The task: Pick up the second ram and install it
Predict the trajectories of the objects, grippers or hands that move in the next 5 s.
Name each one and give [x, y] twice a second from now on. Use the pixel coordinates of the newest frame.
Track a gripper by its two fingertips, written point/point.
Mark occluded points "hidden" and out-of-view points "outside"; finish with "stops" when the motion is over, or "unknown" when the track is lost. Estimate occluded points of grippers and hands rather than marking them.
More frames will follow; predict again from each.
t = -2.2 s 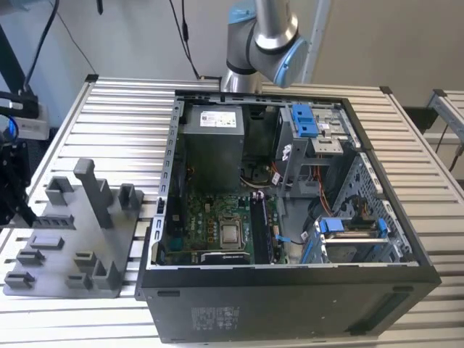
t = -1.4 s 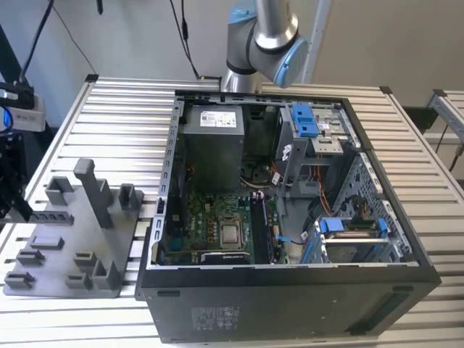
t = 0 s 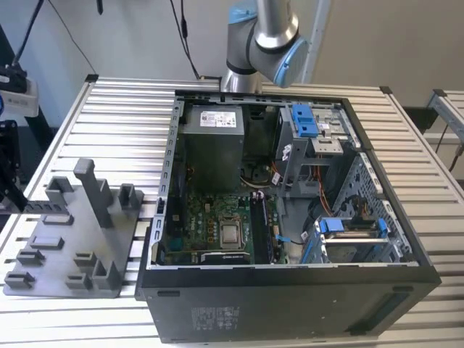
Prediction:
RAM stick with white label: [26, 207] [24, 203] [21, 198] [17, 193] [14, 187] [10, 182] [7, 176] [3, 170] [1, 165] [1, 160] [0, 156]
black robot gripper: [22, 207]/[24, 204] [20, 202]/[21, 199] [17, 197]/[19, 194] [14, 192]/[15, 189] [10, 187]/[12, 184] [7, 181]/[8, 178] [2, 176]/[4, 173] outside outside outside outside

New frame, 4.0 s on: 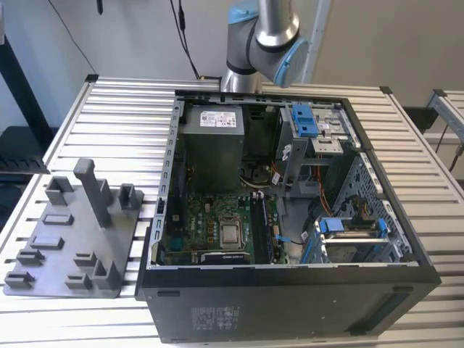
RAM stick with white label: [1, 165] [1, 160] [0, 156] [0, 151] [0, 148] [0, 147] [1, 147] [8, 147] [17, 147] [28, 147] [40, 147]
black robot gripper: outside outside outside outside outside outside outside outside [12, 146]/[14, 144] [23, 146]/[24, 144] [34, 147]/[36, 144]

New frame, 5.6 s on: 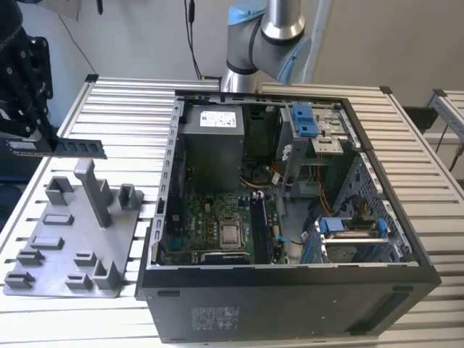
RAM stick with white label: [57, 148] [68, 148] [79, 148] [90, 148] [99, 148] [107, 148] [114, 147] [121, 147] [127, 147] [133, 147] [139, 147]
black robot gripper: [49, 147]/[51, 144] [61, 147]/[63, 144] [72, 147]/[74, 144] [83, 147]/[85, 144] [92, 147]/[95, 144] [100, 147]/[102, 144] [108, 147]/[110, 144] [115, 147]/[117, 144] [121, 147]/[123, 144] [127, 147]/[129, 144] [133, 147]/[135, 144]

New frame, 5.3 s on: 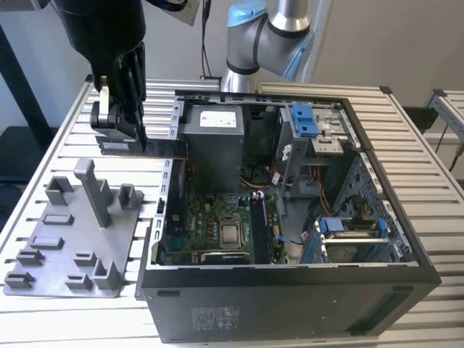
RAM stick with white label: [143, 147] [148, 147] [154, 147] [161, 147] [168, 148] [177, 148] [187, 148] [198, 148] [208, 148] [218, 148] [231, 149]
black robot gripper: [137, 147]/[139, 144] [142, 147]/[145, 144] [148, 147]/[150, 144] [154, 147]/[157, 144] [162, 147]/[164, 144] [170, 147]/[172, 144] [180, 147]/[181, 144] [191, 147]/[192, 144] [203, 147]/[203, 144] [215, 148]/[216, 145] [229, 148]/[229, 145]

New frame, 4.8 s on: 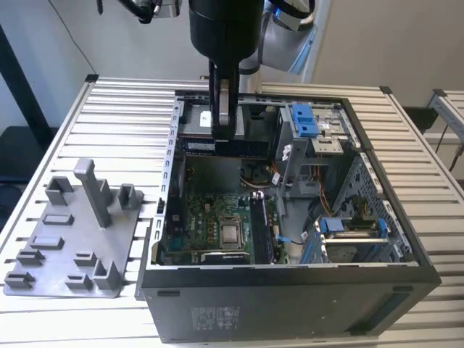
RAM stick with white label: [225, 149] [239, 149] [252, 149] [263, 148] [268, 147] [274, 146] [279, 144] [282, 141] [280, 133] [279, 125] [277, 118]
black robot gripper: [223, 148]/[223, 145] [238, 148]/[238, 145] [251, 148]/[250, 145] [262, 148]/[261, 145] [268, 146]/[267, 143] [274, 145]/[273, 142] [279, 144]/[279, 141] [282, 140]/[281, 137] [280, 132]/[280, 129] [279, 125]/[278, 122] [277, 117]/[276, 115]

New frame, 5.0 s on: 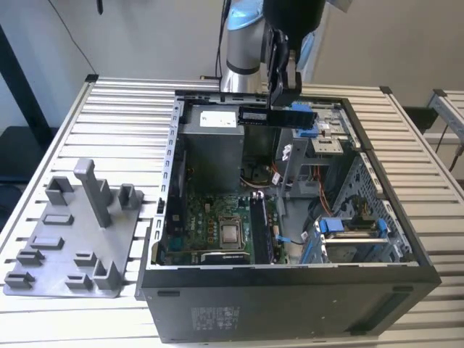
RAM stick with white label: [277, 118] [276, 114] [275, 110] stops
black robot gripper: [277, 117]/[276, 115] [276, 114]/[275, 111] [274, 110]/[274, 107] stops

